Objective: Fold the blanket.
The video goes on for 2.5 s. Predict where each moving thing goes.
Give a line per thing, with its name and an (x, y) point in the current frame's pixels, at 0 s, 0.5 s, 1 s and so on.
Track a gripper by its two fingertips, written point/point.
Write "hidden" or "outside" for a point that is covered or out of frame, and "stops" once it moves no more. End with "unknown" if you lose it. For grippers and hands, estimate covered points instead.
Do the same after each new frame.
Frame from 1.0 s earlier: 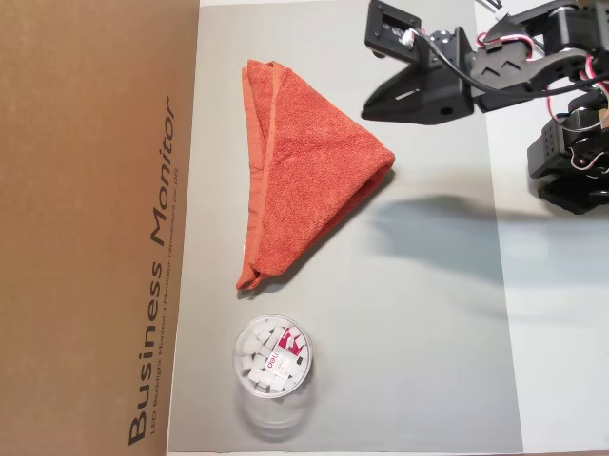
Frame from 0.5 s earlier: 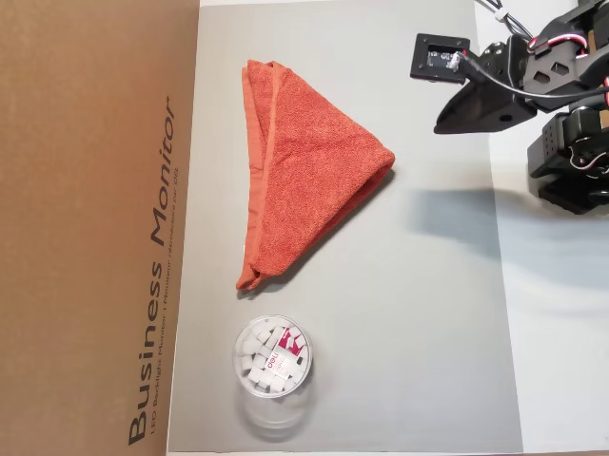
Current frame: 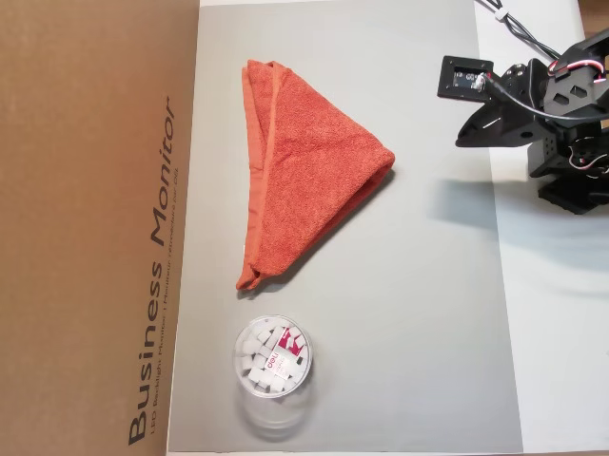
gripper: (456, 140)/(456, 140) (462, 156)/(462, 155) (457, 166)/(457, 165) (455, 173)/(455, 172) stops

